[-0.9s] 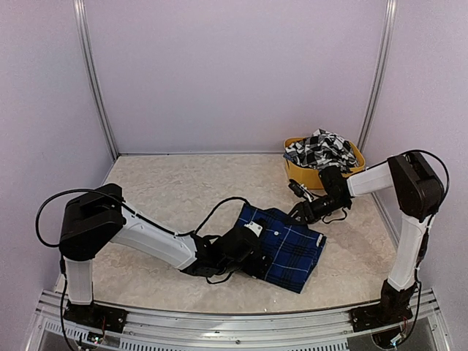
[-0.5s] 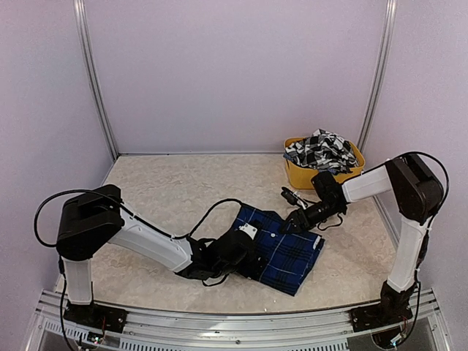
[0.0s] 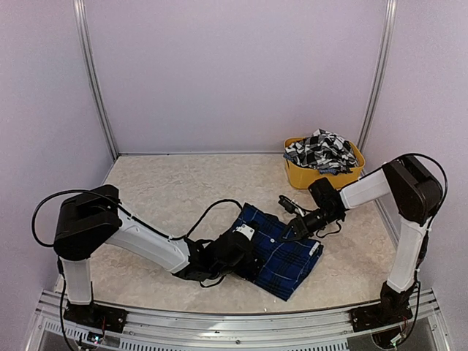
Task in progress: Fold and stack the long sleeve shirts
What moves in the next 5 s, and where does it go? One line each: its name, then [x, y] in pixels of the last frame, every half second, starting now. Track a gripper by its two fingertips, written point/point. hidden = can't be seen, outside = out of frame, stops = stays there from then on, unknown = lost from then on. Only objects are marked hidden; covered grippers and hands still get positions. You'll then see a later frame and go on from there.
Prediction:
blue plaid shirt: [275, 251] [291, 220] [299, 221] [277, 249] [258, 258] [256, 256] [256, 256] [257, 255] [259, 254] [260, 253] [257, 250]
robot's left gripper: [237, 245]/[263, 261] [226, 223]/[257, 236] [185, 202]/[216, 204] [162, 199]/[193, 197] [144, 200]/[174, 195] [165, 231]/[191, 225] [179, 244]/[205, 238] [188, 251]/[214, 246] [206, 263]/[233, 260] [221, 264]/[248, 262] [223, 246]/[249, 242]
robot's right gripper: [279, 241]/[279, 241] [298, 207]/[299, 207] [324, 183]/[326, 182] [248, 242]/[255, 235] [226, 275]/[252, 255] [238, 230]/[258, 221] [233, 233]/[248, 228] [255, 223]/[270, 223] [272, 221]/[291, 219] [283, 253]/[301, 250] [273, 278]/[292, 273]

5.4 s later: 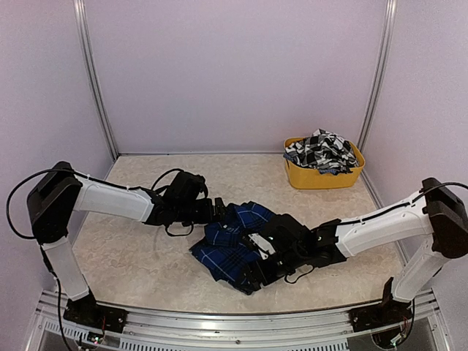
robot's left gripper: [201, 216]/[227, 212] [183, 229]/[210, 225] [181, 266]/[207, 260] [194, 261]/[212, 256] [206, 235]/[218, 231] [196, 226]/[215, 222] [148, 183]/[176, 176] [123, 167]/[152, 160] [113, 171]/[140, 165] [115, 173]/[142, 167] [115, 173]/[143, 168]
robot's right gripper: [236, 285]/[254, 277] [245, 229]/[267, 221] [270, 223]/[290, 218] [277, 234]/[288, 232] [282, 259]/[290, 258] [283, 244]/[304, 239] [302, 203]/[329, 196] [311, 179]/[338, 172] [316, 182]/[343, 175] stops

